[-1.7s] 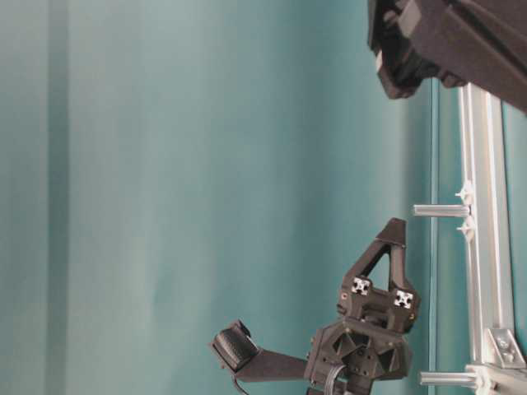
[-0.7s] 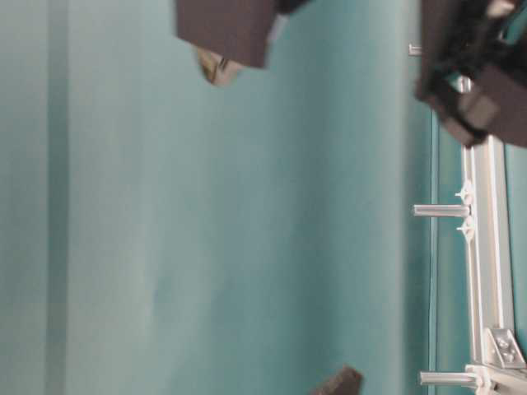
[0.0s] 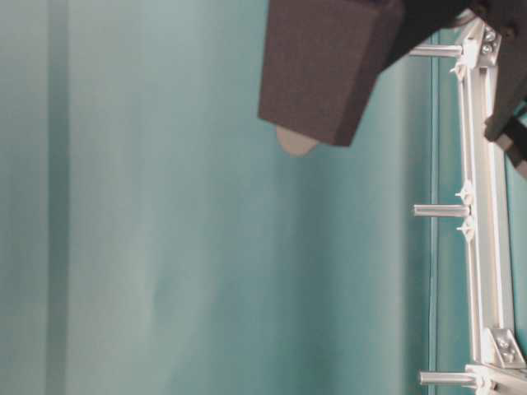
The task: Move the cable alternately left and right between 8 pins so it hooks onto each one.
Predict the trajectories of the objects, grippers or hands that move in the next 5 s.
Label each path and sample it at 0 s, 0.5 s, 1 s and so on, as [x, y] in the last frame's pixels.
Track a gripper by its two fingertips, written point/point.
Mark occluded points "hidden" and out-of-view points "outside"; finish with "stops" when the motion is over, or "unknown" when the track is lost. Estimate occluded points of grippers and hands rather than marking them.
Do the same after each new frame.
white flat cable: hidden hidden hidden hidden hidden [482, 48] [498, 154] hidden hidden hidden hidden
robot's right gripper: outside outside outside outside outside [485, 116]/[474, 121] [520, 236]/[507, 232] outside/[520, 259] outside outside outside

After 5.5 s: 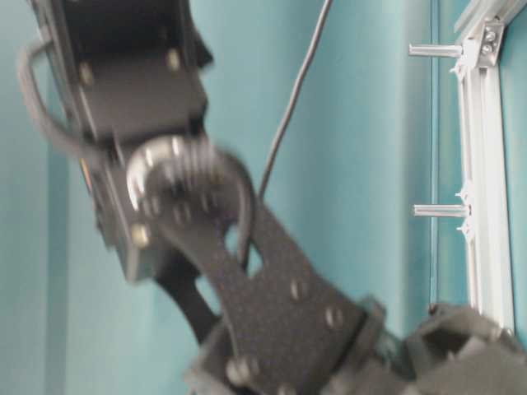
white flat cable: hidden hidden hidden hidden [520, 326] [496, 352] [483, 381] hidden hidden [446, 392] [449, 382]
robot's right gripper: outside outside outside outside outside [465, 358]/[460, 338] outside/[461, 393] outside outside outside [438, 393]/[436, 377]

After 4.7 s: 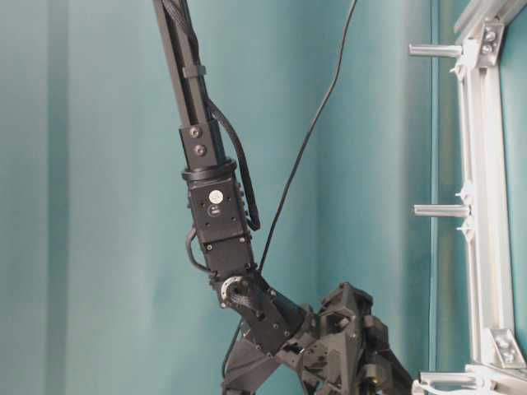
white flat cable: [446, 392] [451, 375] [452, 364] [445, 362] [440, 364] [453, 320] [436, 264] [433, 231] [429, 213] [433, 203] [437, 205]
robot's right gripper: outside [447, 372]/[445, 355] [435, 357]/[433, 339] [427, 337]/[427, 320] [430, 352]/[431, 335] [447, 243]/[447, 229] [413, 146]/[414, 135] [408, 64]/[407, 54] [389, 55]/[388, 46] [390, 8]/outside [376, 3]/outside

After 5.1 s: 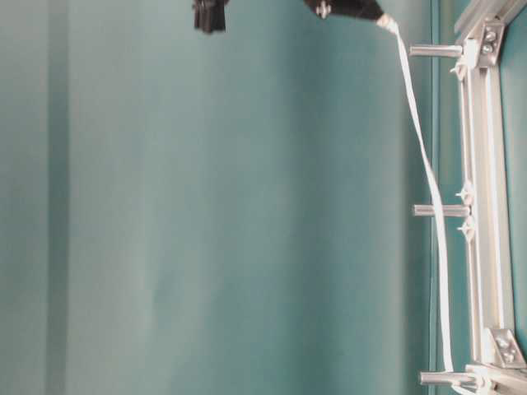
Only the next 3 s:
white flat cable: [438, 206] [461, 207] [461, 207] [461, 206] [461, 211] [461, 235] [461, 235]
robot's right gripper: [376, 18]/[371, 10] [408, 19]/[404, 11] [414, 18]/[412, 10] outside [435, 3]/outside outside outside

